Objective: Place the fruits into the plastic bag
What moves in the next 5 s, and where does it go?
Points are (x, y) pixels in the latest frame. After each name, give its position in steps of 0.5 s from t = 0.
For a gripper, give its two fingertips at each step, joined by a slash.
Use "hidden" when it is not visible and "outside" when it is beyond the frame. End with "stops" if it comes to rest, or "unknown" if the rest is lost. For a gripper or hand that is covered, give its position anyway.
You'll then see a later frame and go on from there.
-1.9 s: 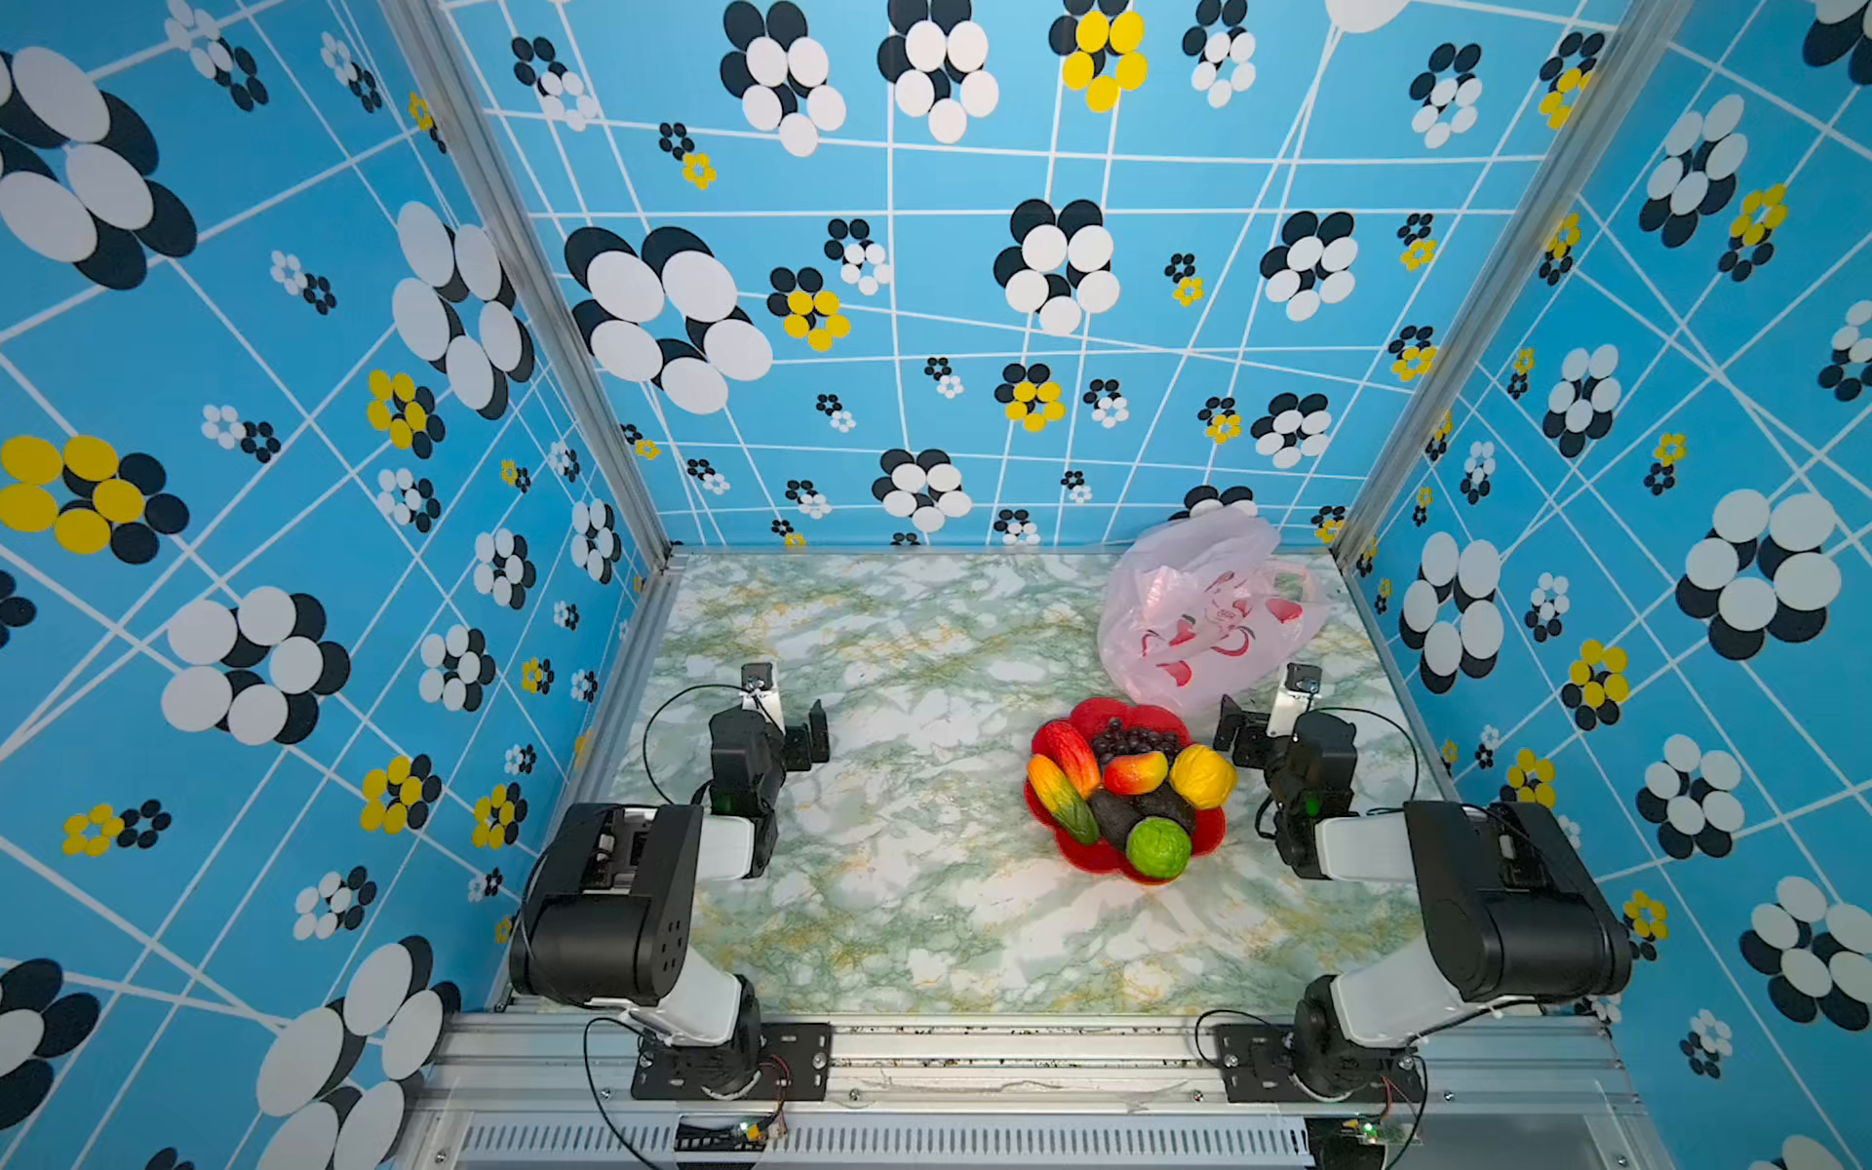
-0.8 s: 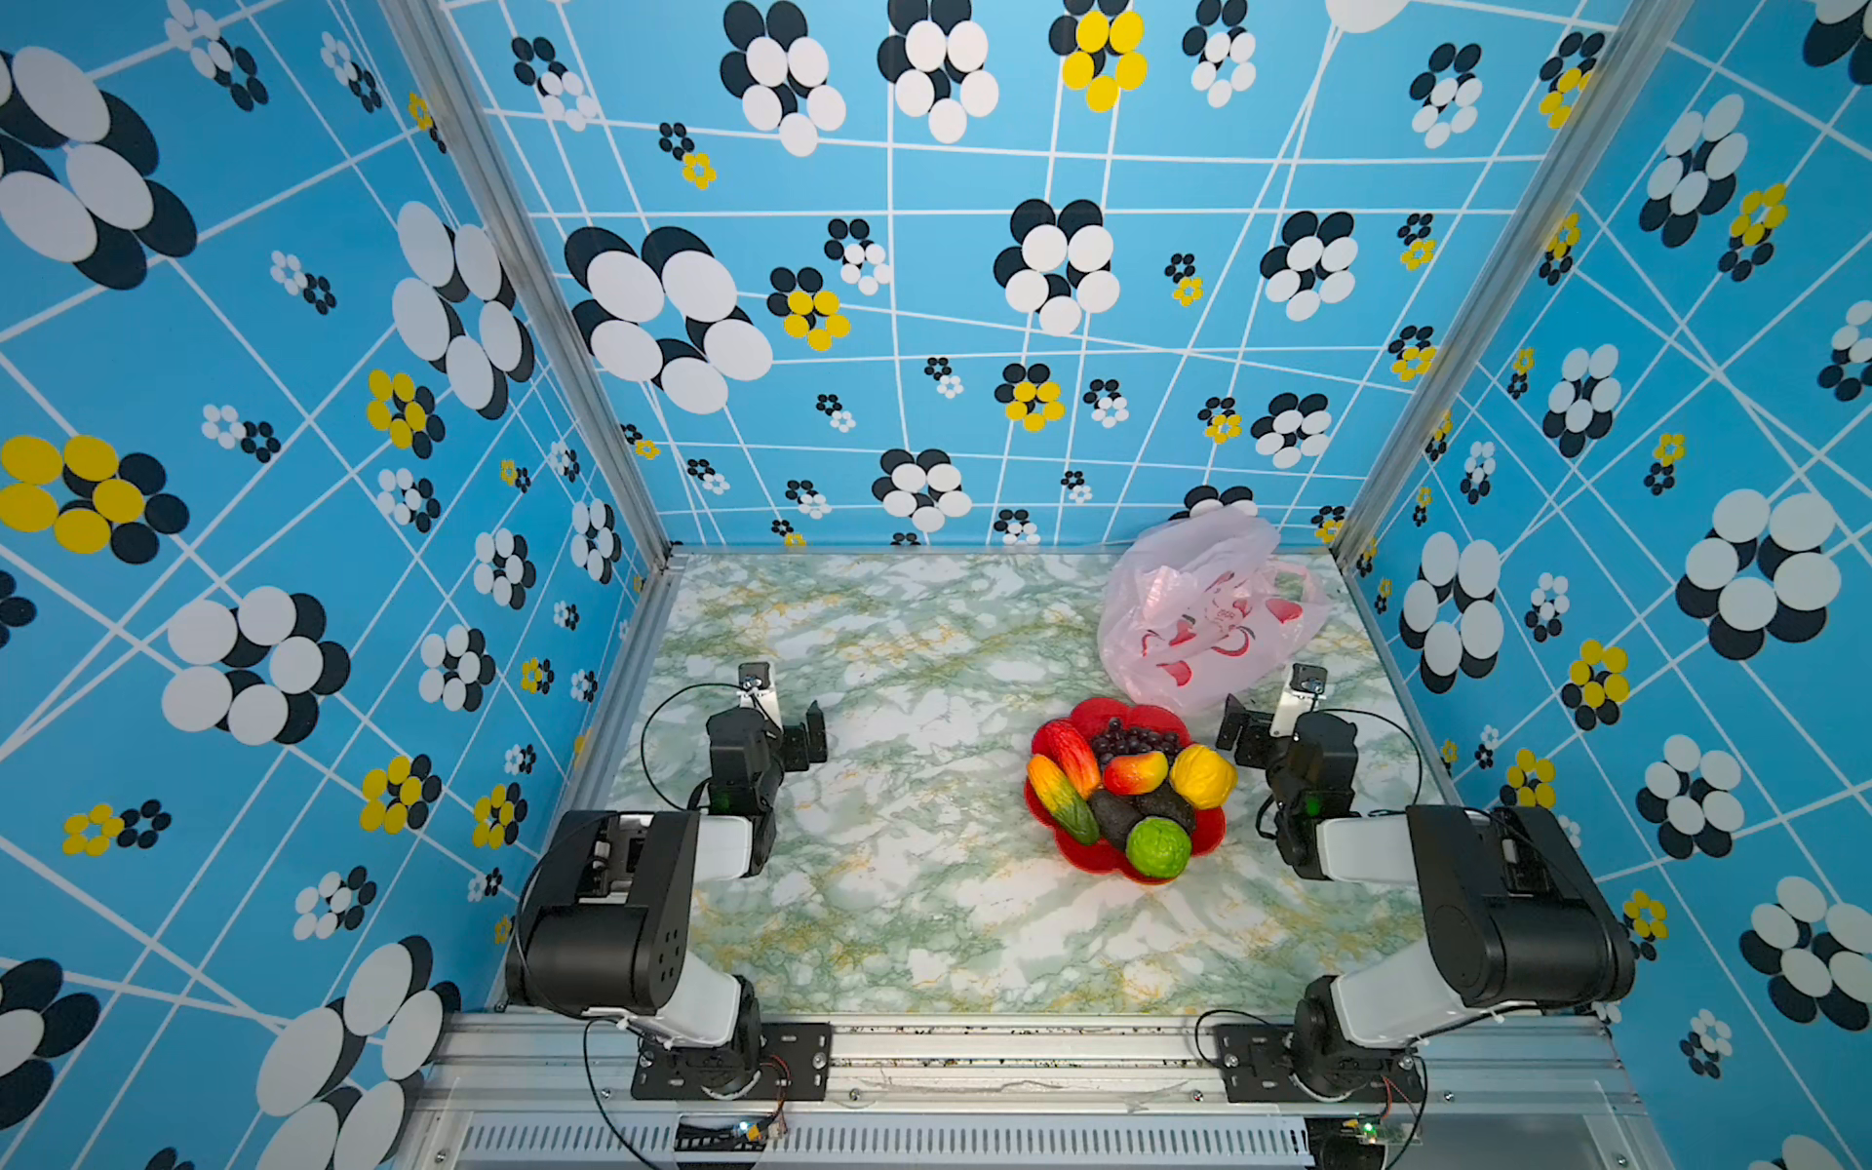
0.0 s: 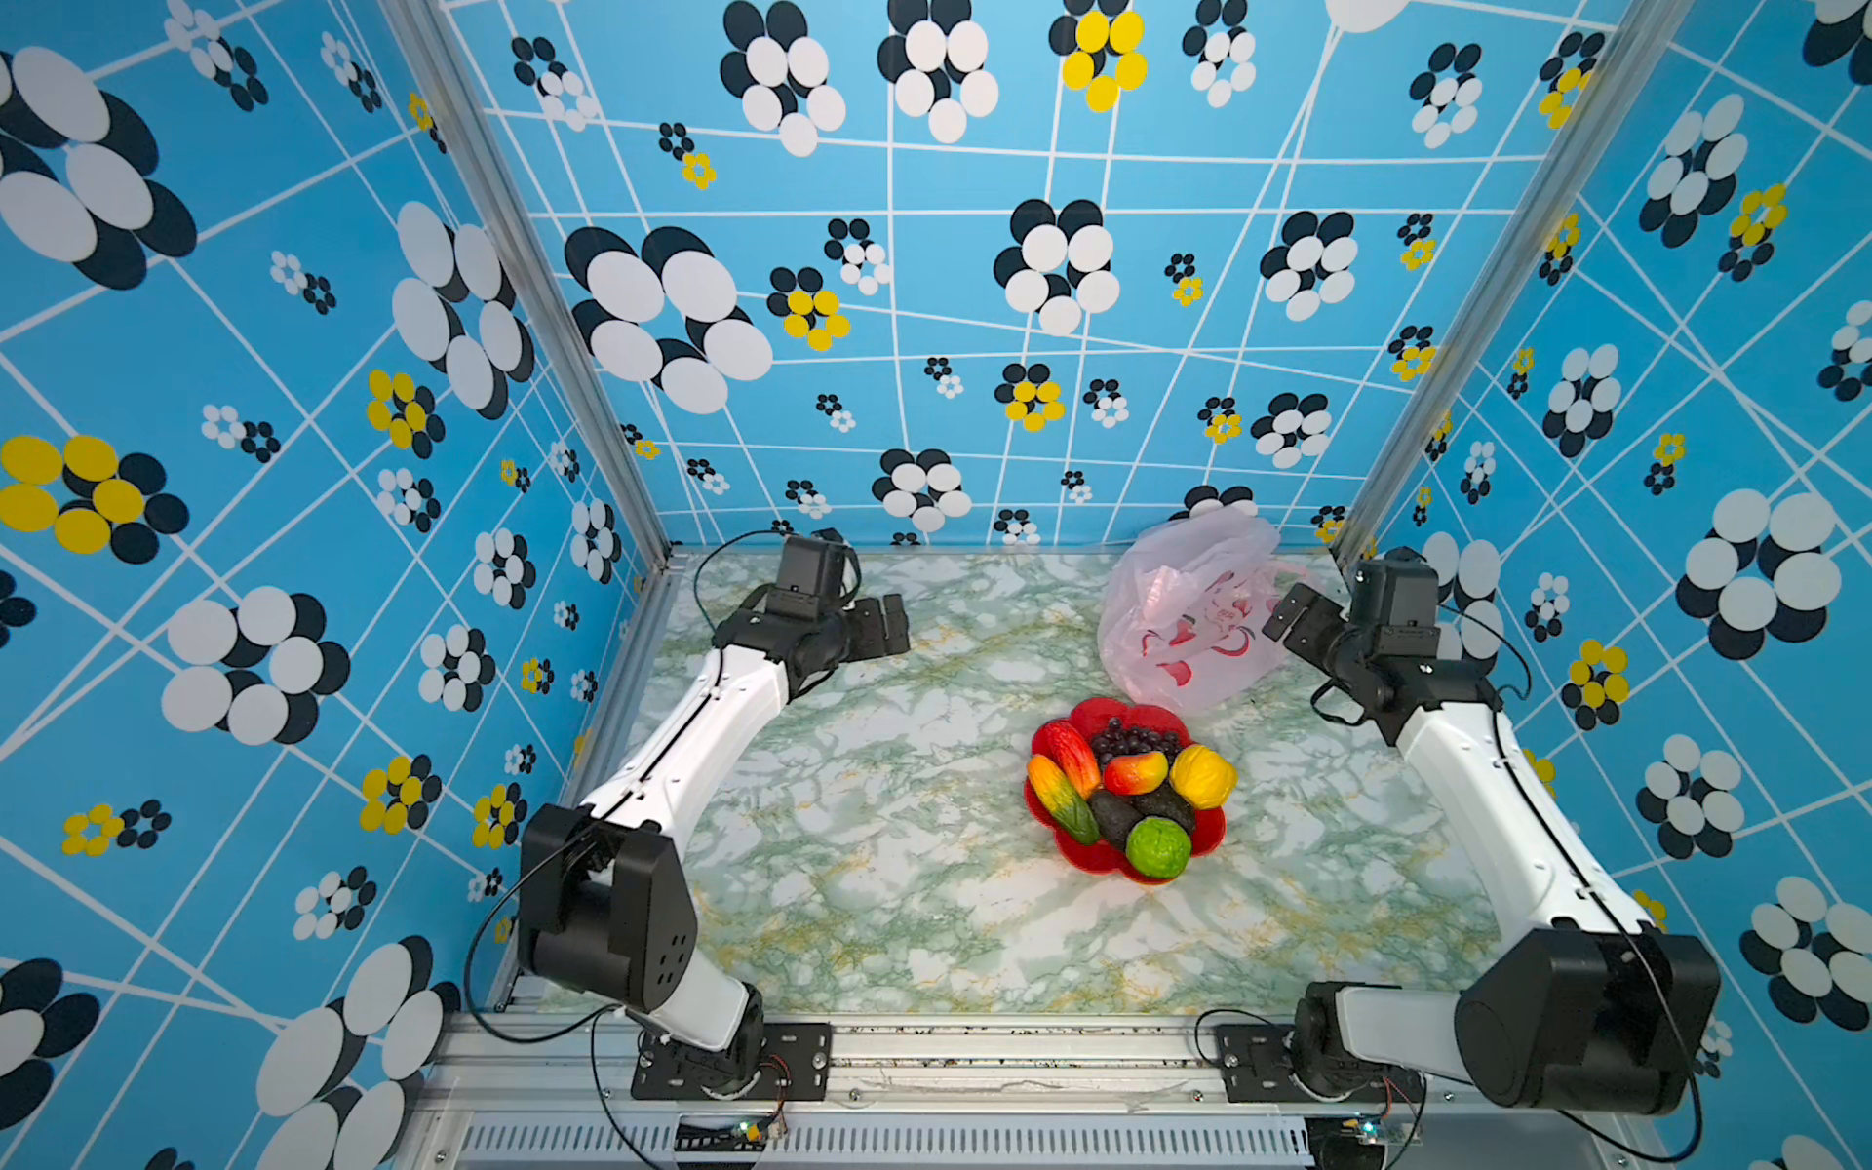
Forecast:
pink plastic bag: (1199, 611) (1199, 611) (1199, 611) (1189, 605) (1194, 532) (1094, 530) (1037, 631) (1044, 679) (1009, 684) (1000, 696) (1000, 708)
robot's left gripper: (838, 629)/(904, 616) (937, 659)/(1001, 651) (916, 690)/(981, 678) (901, 710)/(967, 692) (880, 711)/(948, 687) (832, 732)/(890, 703) (822, 711)/(858, 666) (856, 733)/(856, 658) (853, 758)/(842, 680) (847, 755)/(829, 678) (837, 743)/(823, 682)
robot's right gripper: (1281, 606)/(1348, 649) (1281, 630)/(1307, 697) (1262, 616)/(1280, 679) (1244, 622)/(1251, 639) (1227, 537)/(1229, 538) (1108, 587)/(1111, 585) (1097, 629)/(1099, 626) (1100, 623)/(1102, 620) (1069, 627)/(1070, 624) (1054, 639)/(1055, 636) (1079, 657)/(1080, 654)

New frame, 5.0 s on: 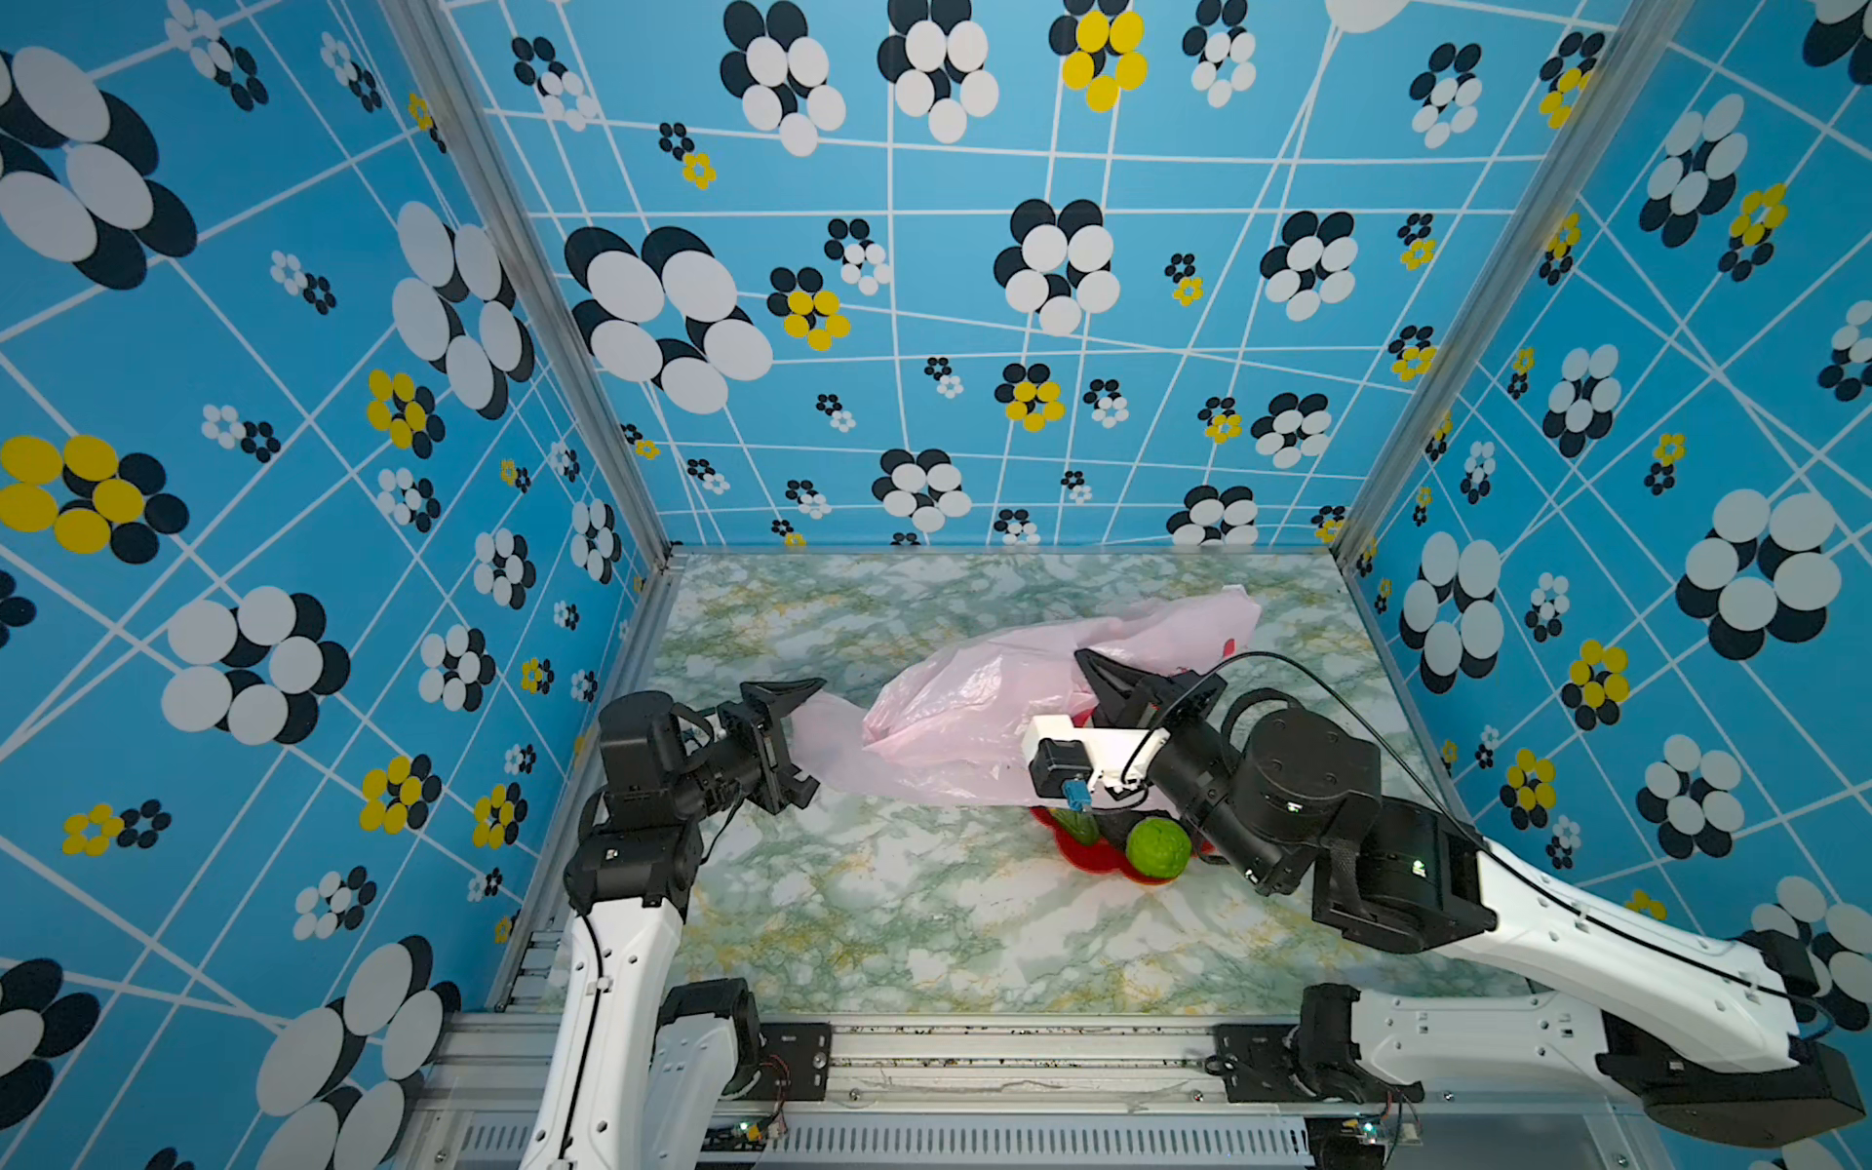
pink plastic bag: (1000, 708) (965, 699) (949, 656) (950, 668) (953, 696) (949, 697) (948, 694) (951, 687) (957, 671) (971, 616) (922, 584)
robot's left gripper: (837, 743)/(823, 682) (814, 694)/(814, 693) (791, 414)/(791, 413) (974, 594)/(975, 593) (965, 633)/(965, 633) (947, 624)/(947, 624) (950, 618)/(950, 618) (945, 623)/(946, 622) (924, 635)/(924, 635) (880, 635)/(880, 634) (831, 487)/(831, 487)
robot's right gripper: (1079, 657)/(1080, 654) (1070, 678)/(1072, 675) (1059, 667)/(1142, 620) (1169, 695)/(1254, 693) (1000, 682)/(1088, 663) (956, 674)/(1022, 642) (937, 699)/(987, 674) (953, 693)/(955, 691) (1030, 608)/(1033, 607) (1069, 528)/(1072, 529) (1149, 355)/(1151, 354)

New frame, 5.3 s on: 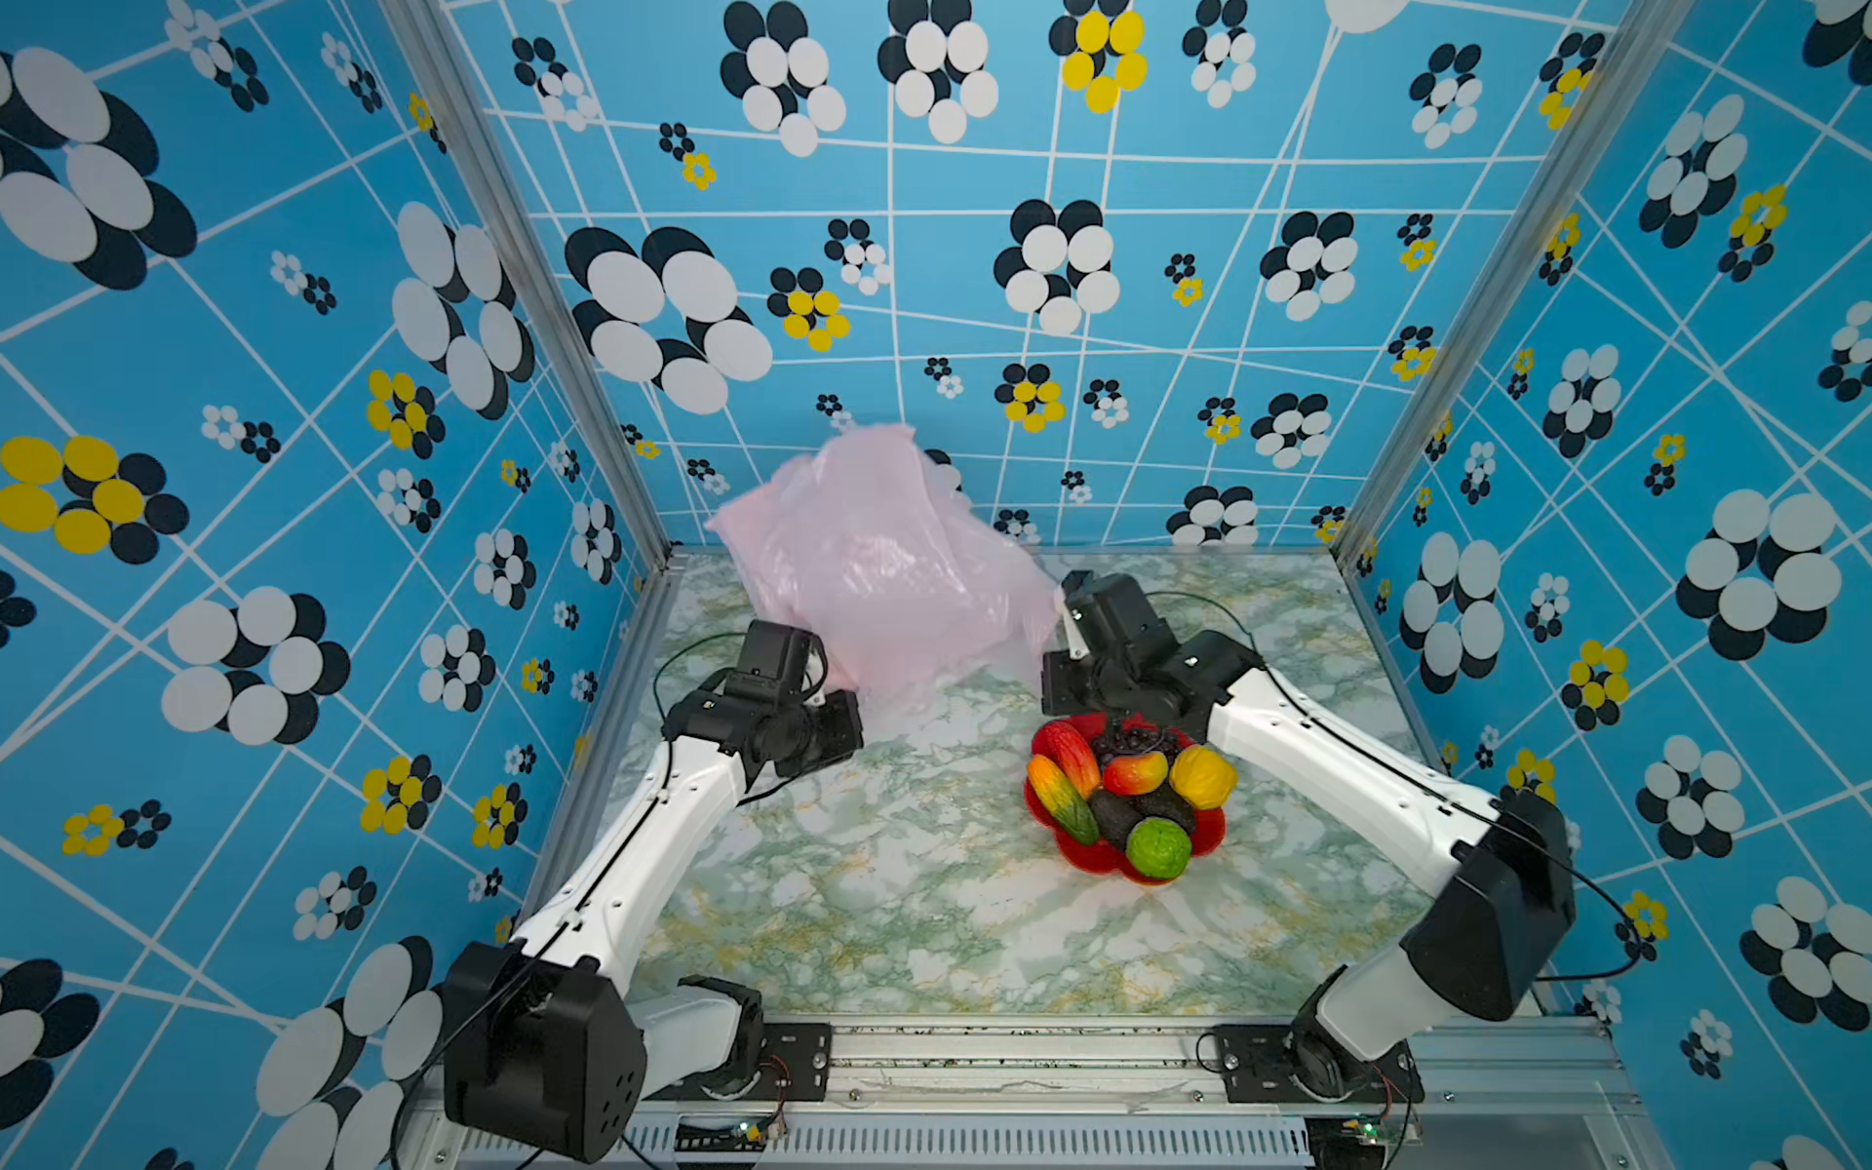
pink plastic bag: (883, 567) (944, 644) (952, 603) (957, 406) (945, 537) (933, 667) (951, 664) stops
robot's left gripper: (860, 727)/(861, 727) (855, 671)/(856, 671) (867, 649)/(868, 649) (822, 507)/(823, 507) (852, 751)/(852, 751) (874, 735)/(874, 735) (927, 758)/(927, 757) (943, 752)/(943, 752) (951, 741)/(952, 741) stops
robot's right gripper: (1047, 677)/(1049, 677) (1032, 579)/(1034, 579) (1000, 527)/(1003, 527) (1100, 381)/(1103, 380) (1018, 666)/(1021, 665) (1037, 627)/(1040, 627) (1066, 602)/(1104, 610) (1153, 675)/(1230, 701) (1147, 829)/(1231, 852) (1123, 839)/(1199, 852) (1120, 845)/(1190, 854)

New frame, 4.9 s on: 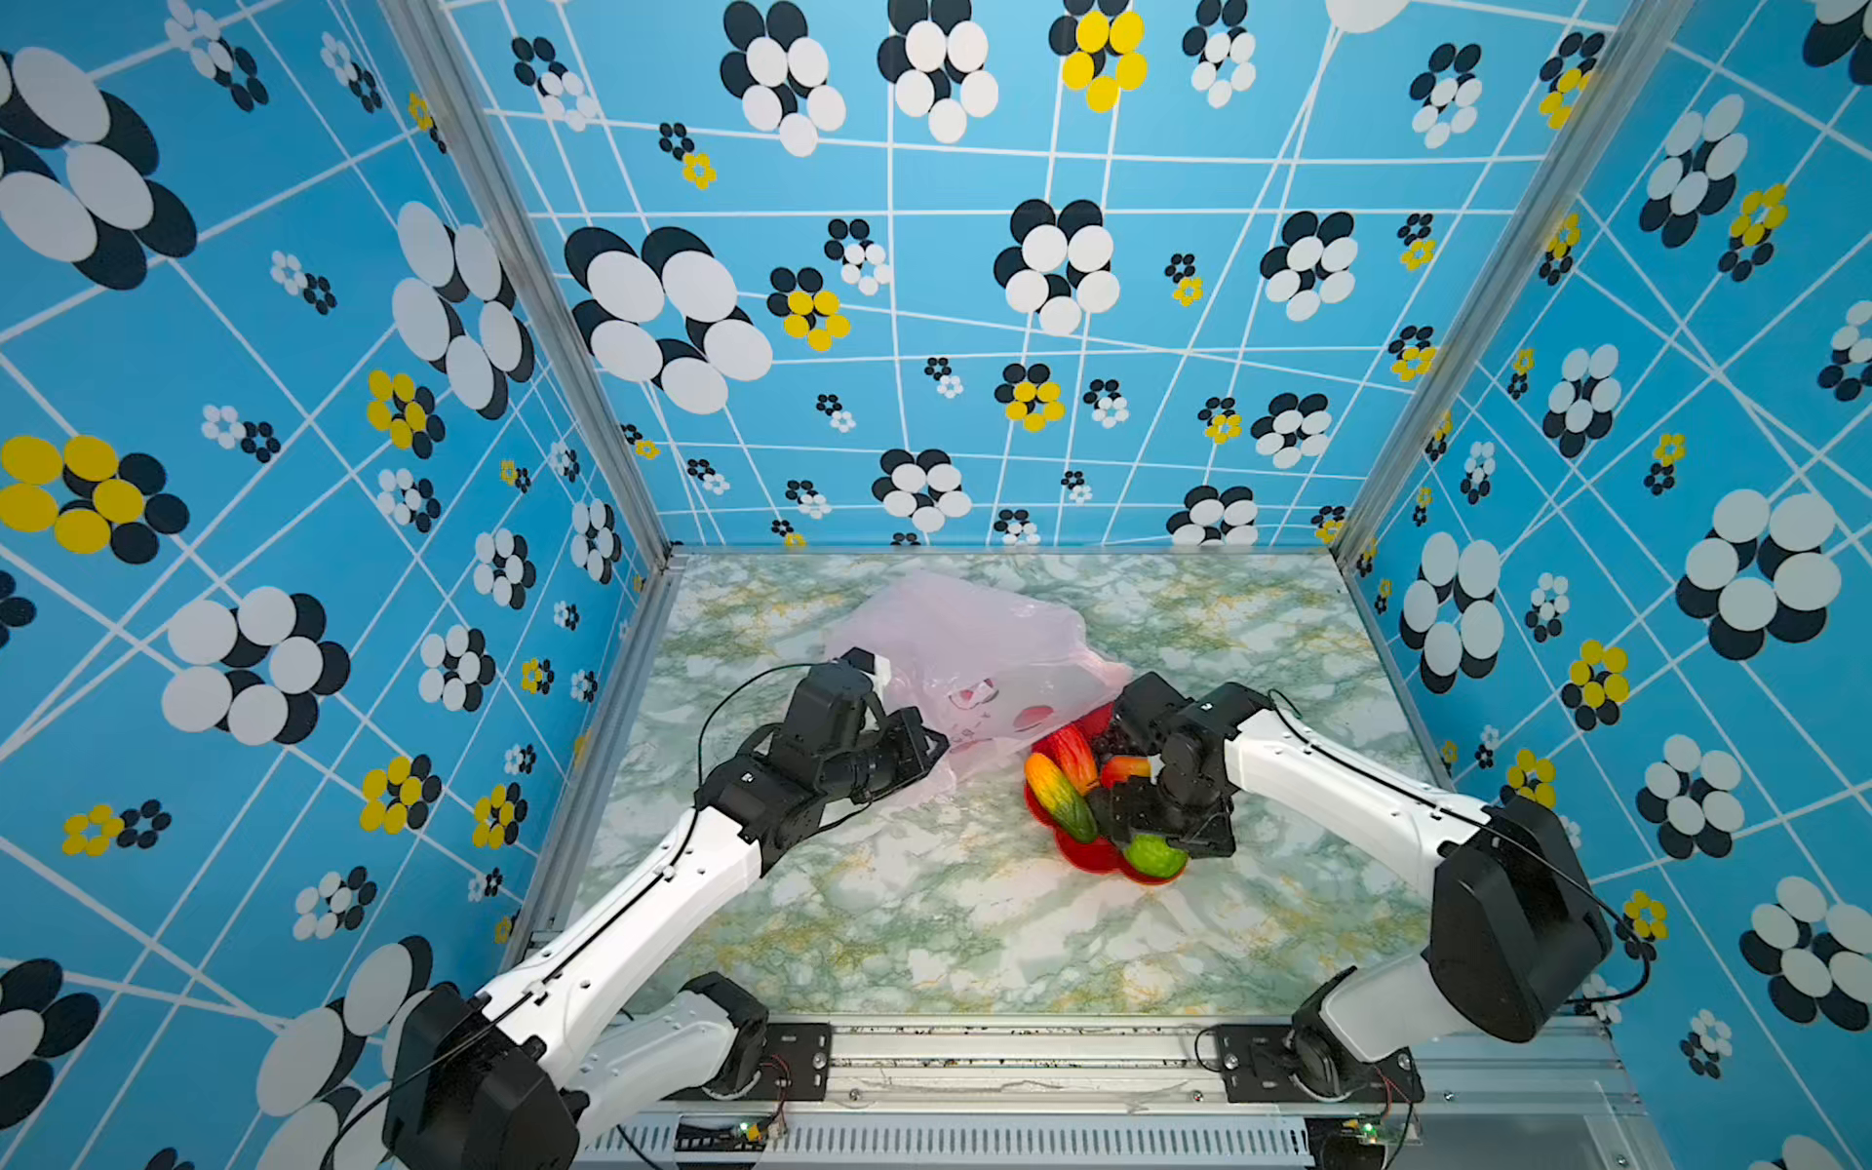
pink plastic bag: (959, 664) (959, 667) (959, 667) (954, 668) (933, 674) (895, 684) (890, 692) (907, 701) stops
round green fruit: (1158, 848) (1155, 848) (1143, 803) (1079, 733) (1015, 704) (986, 717) hidden hidden hidden hidden hidden
robot's left gripper: (948, 738)/(948, 738) (945, 741)/(945, 741) (946, 741)/(946, 741) (947, 741)/(947, 741) (952, 744)/(952, 744) (959, 750)/(959, 750) (961, 752)/(961, 752) (918, 774)/(918, 773) stops
robot's right gripper: (1120, 844)/(1190, 854) (1130, 846)/(1182, 852) (1141, 807)/(1194, 820) (1047, 713)/(1083, 742) (995, 691)/(1029, 718) (967, 703)/(1002, 729) (941, 676)/(985, 714) (994, 648)/(1048, 675) (1163, 739)/(1243, 774) (1182, 753)/(1254, 800) (1174, 753)/(1243, 798)

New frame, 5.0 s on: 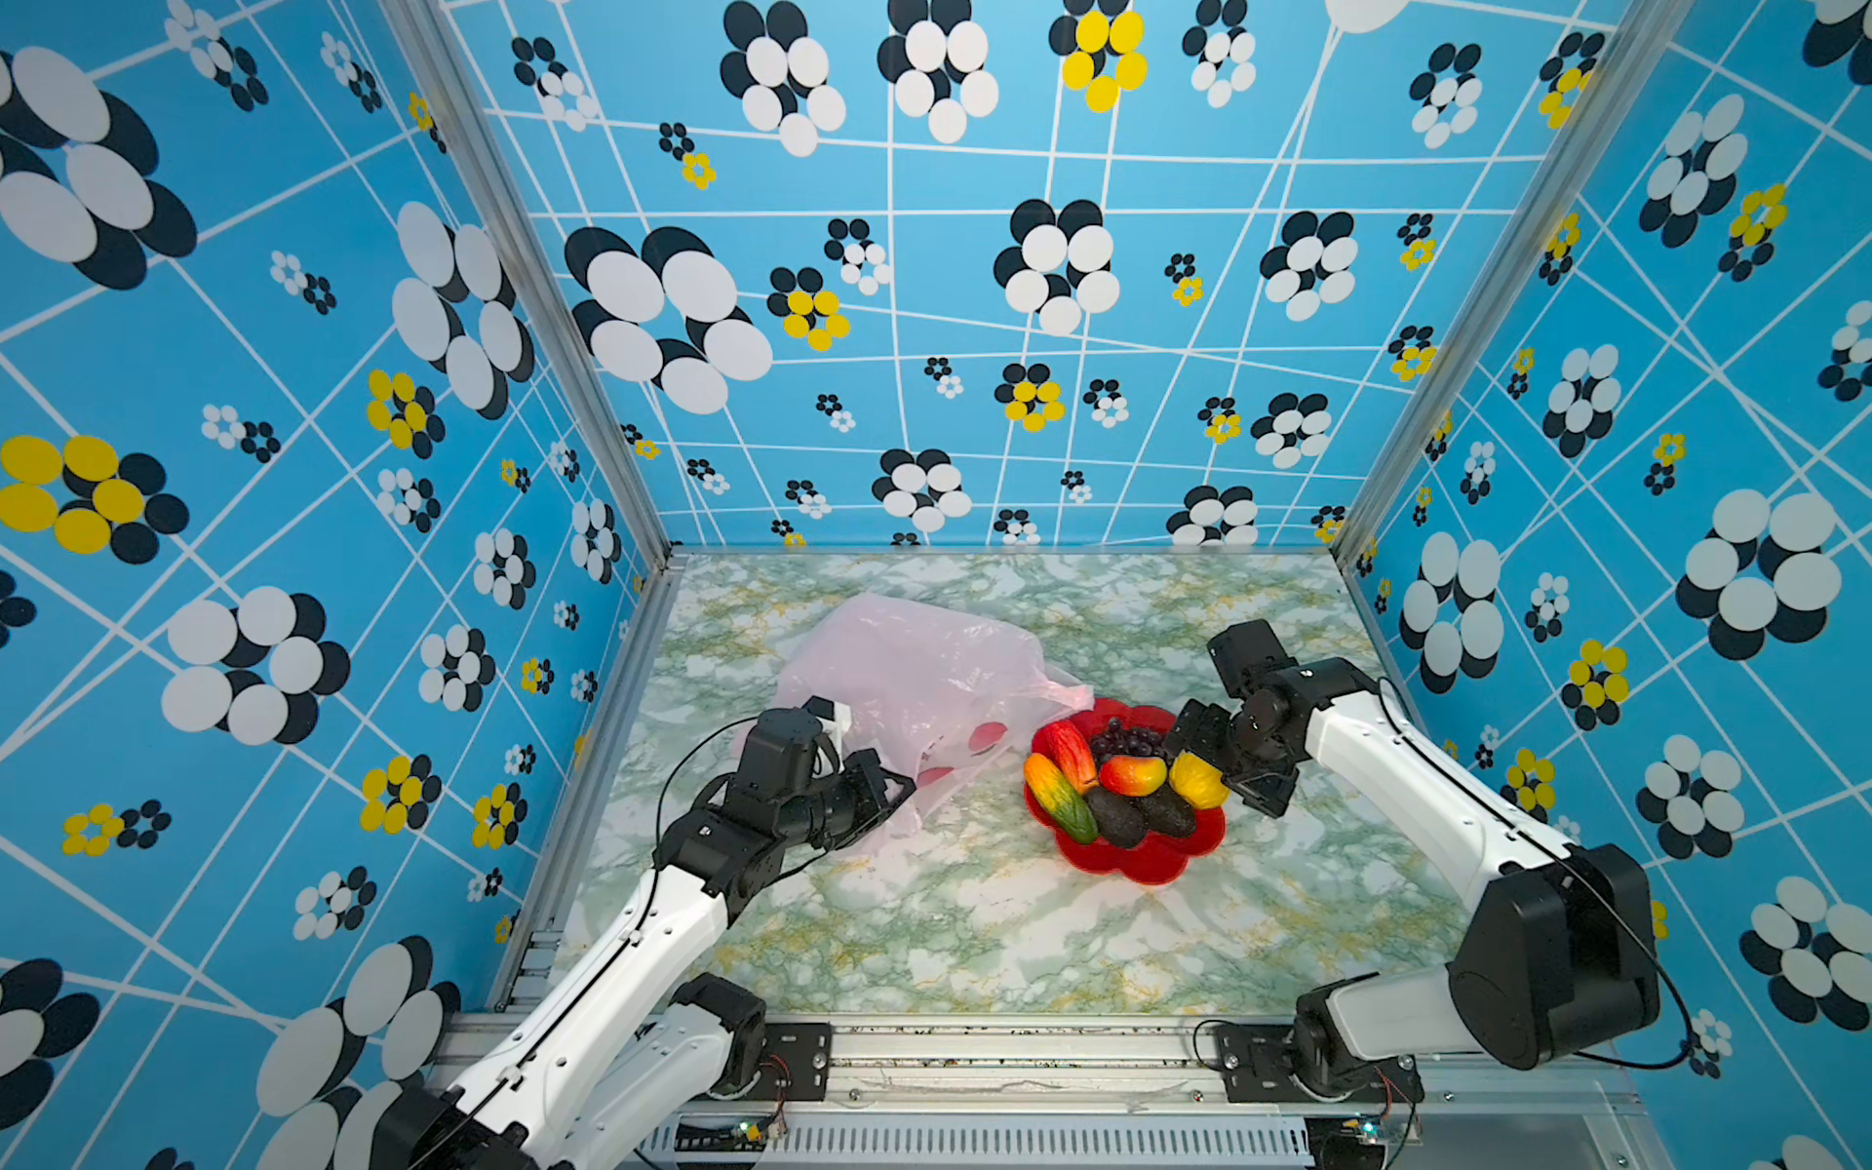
pink plastic bag: (910, 702) (910, 702) (910, 702) (910, 702) (910, 702) (902, 702) (890, 699) (887, 695) (878, 693) stops
yellow lemon: (1199, 778) (1199, 778) (1197, 775) (1205, 761) (1118, 730) (991, 728) (964, 742) (964, 753) (956, 743) hidden hidden
robot's right gripper: (1174, 753)/(1243, 798) (1170, 751)/(1232, 791) (1178, 759)/(1221, 788) (1191, 747)/(1230, 773) (1113, 711)/(1143, 739) (974, 715)/(1004, 736) (952, 726)/(980, 750) (971, 751)/(1000, 773) (920, 688)/(961, 723) (936, 661)/(983, 691) (1034, 678)/(1097, 694)

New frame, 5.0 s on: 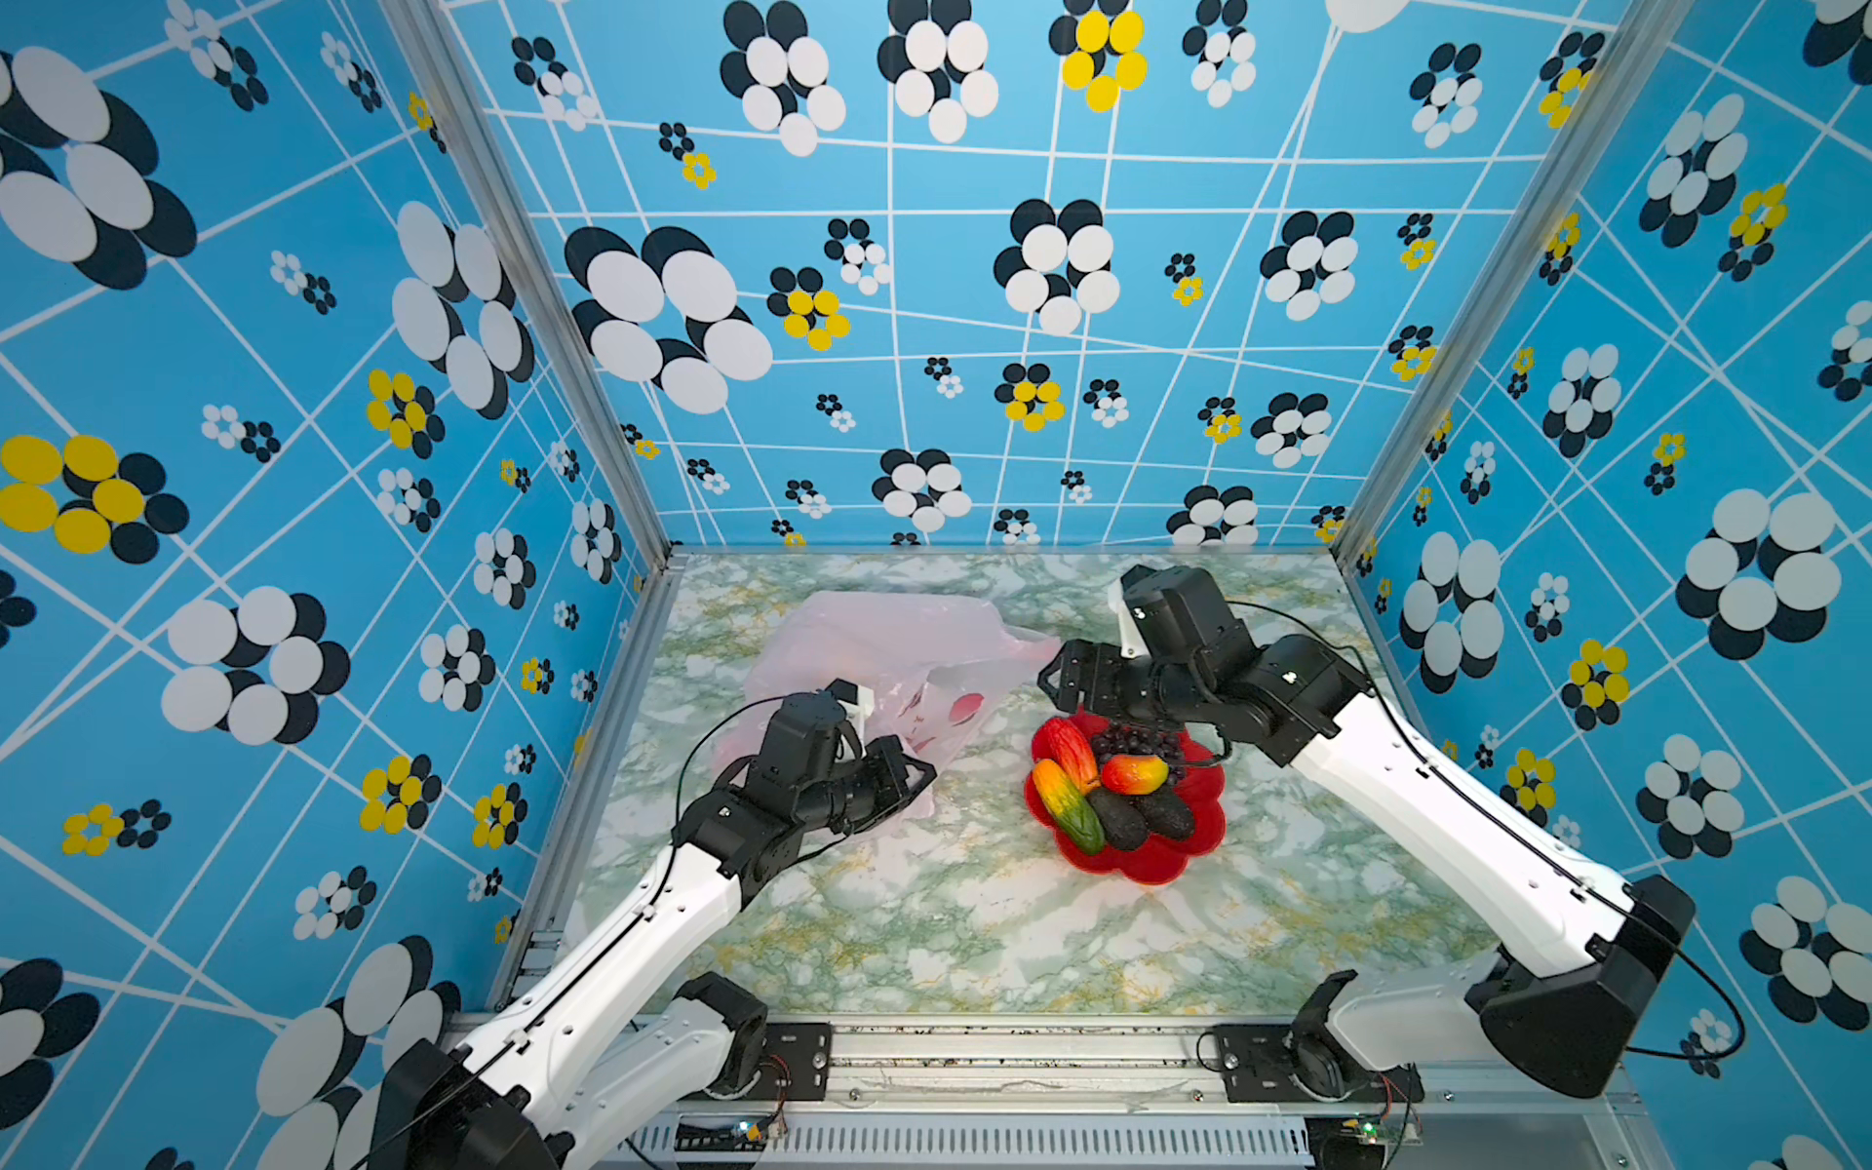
green and orange papaya: (1068, 804) (1068, 804) (1068, 804) (1068, 804) (1068, 804) (1068, 804) (1072, 804) (1068, 796) (1024, 765) (970, 730) (956, 717)
robot's right gripper: (1041, 679)/(1106, 695) (1112, 709)/(1189, 721) (1104, 775)/(1174, 780) (1053, 799)/(1110, 795) (1037, 806)/(1088, 800) (1038, 805)/(1082, 796) (1047, 801)/(1077, 794) (1059, 774)/(1089, 770) (1008, 741)/(1031, 758) (969, 700)/(984, 722) (944, 707)/(956, 731)

